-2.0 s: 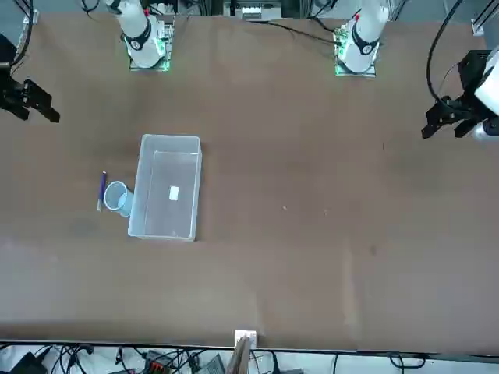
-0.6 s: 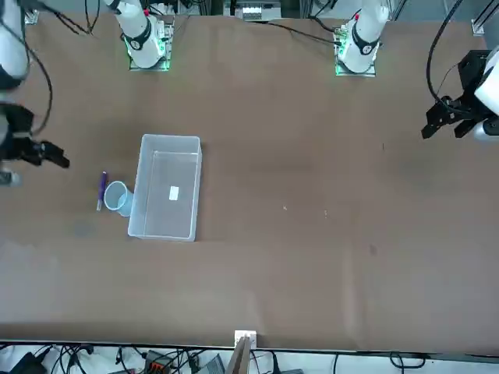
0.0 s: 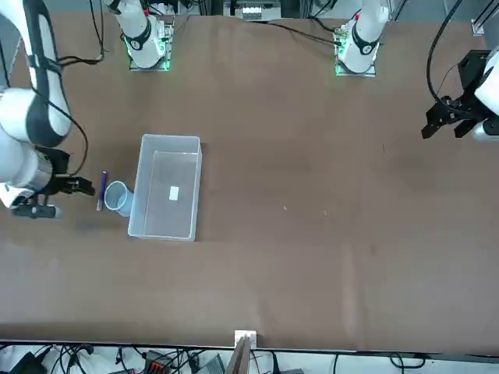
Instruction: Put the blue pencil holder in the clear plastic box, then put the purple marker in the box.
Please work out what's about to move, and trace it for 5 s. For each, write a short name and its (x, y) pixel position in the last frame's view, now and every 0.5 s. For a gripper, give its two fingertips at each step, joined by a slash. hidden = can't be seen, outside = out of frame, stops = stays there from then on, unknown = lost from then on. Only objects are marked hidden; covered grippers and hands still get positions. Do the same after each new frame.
blue pencil holder: (120, 199) (120, 199) (120, 199) (120, 199) (117, 197) (106, 192) (115, 188) (147, 188) (176, 189) (179, 191) (182, 192)
left gripper: (94, 193)/(75, 192) (108, 196)/(92, 194) (111, 195)/(99, 194) (112, 196)/(104, 195) (110, 196)/(104, 195) (98, 191)/(93, 190) (107, 186)/(101, 185) (140, 187)/(134, 185) (169, 188)/(165, 188) (174, 190)/(169, 190) (178, 192)/(173, 192)

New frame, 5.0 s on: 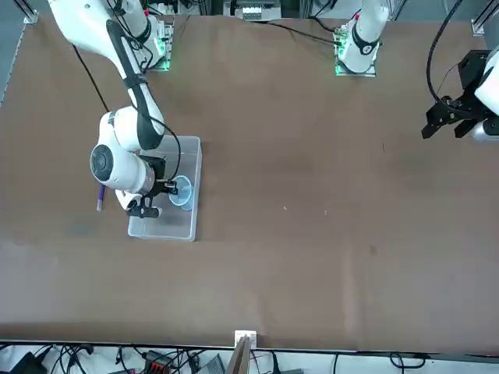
left gripper: (178, 192)/(173, 192) (179, 192)/(174, 192) (180, 194)/(171, 193) (167, 196)/(150, 194) (131, 192)/(111, 190) (101, 188)/(82, 186) (97, 189)/(81, 187) (104, 190)/(90, 190) (108, 191)/(95, 191) stops

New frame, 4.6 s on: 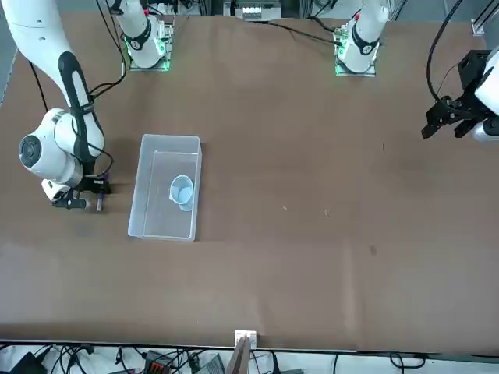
purple marker: (102, 191) (101, 191) (100, 191) (90, 190) (97, 190) (138, 189) (158, 187) (160, 185) (160, 187) (160, 189) (160, 191)
left gripper: (110, 192)/(99, 192) (106, 192)/(98, 191) (103, 192)/(97, 191) (94, 192)/(88, 190) (102, 192)/(94, 191) (143, 191)/(136, 190) (162, 189)/(155, 188) (165, 187)/(158, 186) (165, 188)/(158, 187) (166, 190)/(158, 189) (168, 192)/(155, 191)

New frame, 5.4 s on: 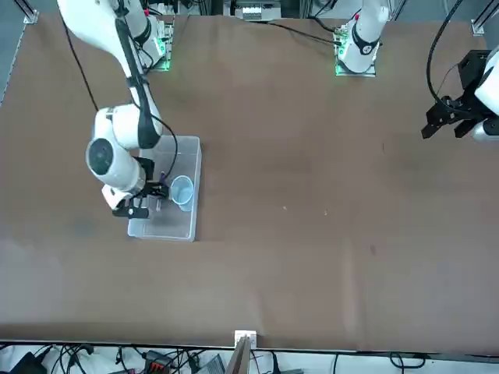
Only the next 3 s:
left gripper: (168, 196)/(152, 194) (153, 196)/(133, 194) (126, 188)/(100, 185) (76, 159)/(45, 161) (66, 143)/(34, 144) (55, 127)/(22, 127) (50, 119)/(16, 118)

